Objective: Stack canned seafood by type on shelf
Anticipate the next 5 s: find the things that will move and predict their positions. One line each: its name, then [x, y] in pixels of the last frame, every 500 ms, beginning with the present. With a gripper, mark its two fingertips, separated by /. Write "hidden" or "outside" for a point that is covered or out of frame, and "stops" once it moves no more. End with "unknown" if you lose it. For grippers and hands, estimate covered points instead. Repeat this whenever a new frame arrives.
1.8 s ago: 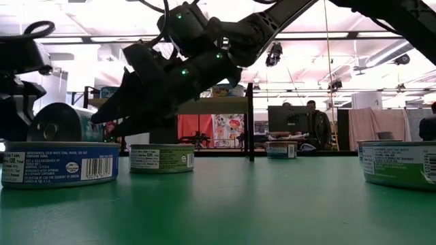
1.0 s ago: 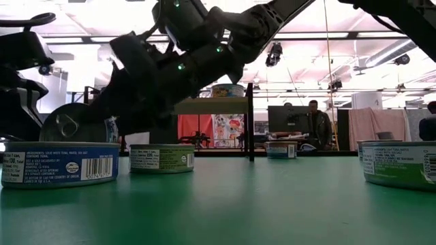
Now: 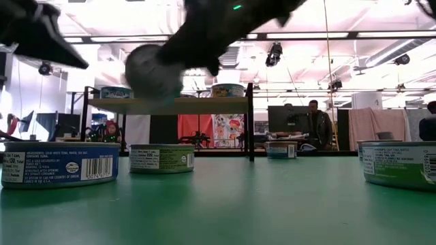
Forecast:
teal seafood can: [155, 75] [178, 66] [202, 57] [202, 46] [202, 34] [195, 22] [189, 16] [185, 18] [179, 17] [172, 12] [169, 6]
robot's left gripper: [87, 67]/[87, 67] [116, 39]/[116, 39] [155, 10]/[155, 10] outside outside outside/[167, 22] outside/[169, 28] [176, 7]/[169, 31] [173, 12]/[169, 26] [172, 6]/[168, 24] outside/[170, 11]
robot's right gripper: [160, 56]/[163, 64] [201, 28]/[202, 40] [210, 41]/[211, 55] [214, 20]/[210, 36] [213, 26]/[209, 40] [207, 17]/[203, 31] [201, 11]/[197, 25] [194, 10]/[191, 24] [191, 14]/[188, 29] [180, 8]/[177, 23] outside/[177, 27]

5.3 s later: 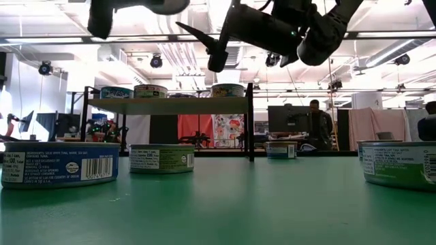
teal seafood can: [166, 1] [141, 17] [129, 50] [141, 31] [135, 37] [122, 61] [110, 69] [109, 71] [111, 73] stops
robot's left gripper: outside [141, 13]/[138, 18] [133, 47]/[132, 56] [142, 28]/[137, 34] [136, 36]/[136, 42] [129, 54]/[128, 62] [111, 65]/[109, 72] [110, 70]/[108, 77] [113, 75]/[111, 82] stops
robot's right gripper: outside/[177, 22] outside/[179, 23] outside/[179, 24] outside/[181, 31] [186, 14]/[181, 46] [181, 33]/[179, 60] [190, 37]/[188, 63] stops

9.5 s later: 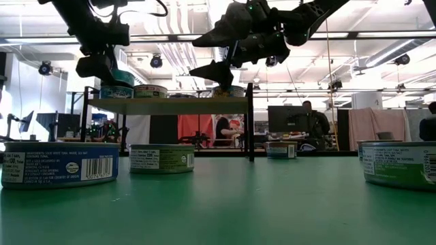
robot's left gripper: [118, 71]/[116, 85] [117, 71]/[114, 83] [114, 72]/[111, 84] [122, 64]/[117, 65] [110, 29]/[102, 26] [98, 43]/[83, 42] [106, 62]/[98, 70] [111, 69]/[109, 74] [118, 75]/[118, 75] [124, 99]/[124, 99] [128, 110]/[128, 110]
robot's right gripper: [193, 44]/[190, 72] [193, 44]/[190, 72] [193, 44]/[191, 72] [193, 43]/[190, 71] [183, 61]/[190, 83] [217, 76]/[227, 97] [261, 111]/[274, 130] [238, 108]/[251, 118] [222, 95]/[228, 100] [211, 74]/[213, 77] [204, 80]/[204, 80]

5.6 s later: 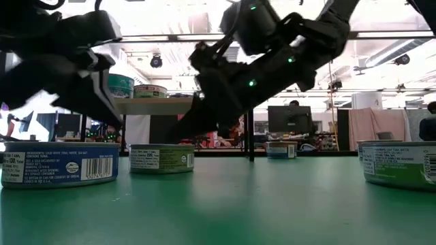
green tuna can: [161, 159] [166, 159] [185, 158] [186, 158] [175, 159] [171, 160] [170, 160] [184, 160] [196, 159] [204, 160] [211, 160]
blue tuna can: [60, 165] [60, 165] [60, 165] [60, 165] [72, 164] [82, 163] stops
robot's left gripper: [121, 126]/[121, 126] [123, 133]/[123, 133] [143, 136]/[143, 136] [151, 131]/[151, 131] [163, 145]/[163, 145] [170, 131]/[170, 131] [155, 103]/[155, 103] [154, 118]/[154, 118] [156, 117]/[156, 117] [151, 117]/[151, 117] [152, 114]/[152, 114]
robot's right gripper: [167, 138]/[167, 138] [172, 149]/[172, 149] [202, 132]/[202, 132] [218, 157]/[218, 157] [215, 152]/[215, 152] [212, 139]/[212, 139] [185, 122]/[185, 123] [193, 147]/[193, 147] [219, 137]/[220, 138] [218, 114]/[218, 114] [205, 144]/[205, 144]

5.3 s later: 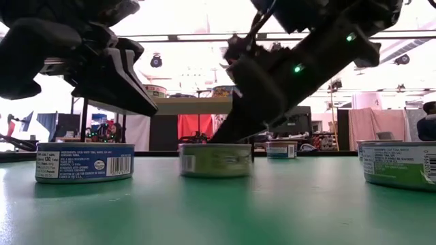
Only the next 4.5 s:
green tuna can: [215, 161] [226, 159] [225, 159] [222, 159] [218, 159] stops
robot's left gripper: [155, 111]/[155, 111] [154, 112]/[154, 112] [134, 90]/[134, 90] [87, 44]/[87, 44] [87, 43]/[87, 43] [80, 60]/[80, 60] [111, 91]/[111, 91] [136, 110]/[136, 110] [153, 125]/[153, 125] [152, 128]/[152, 128]
robot's right gripper: [213, 144]/[213, 144] [234, 145]/[235, 145] [270, 135]/[270, 134] [263, 148]/[263, 148] [251, 146]/[251, 146] [256, 131]/[256, 131] [257, 113]/[257, 113] [259, 108]/[259, 108] [251, 105]/[251, 105] [251, 105]/[251, 105]

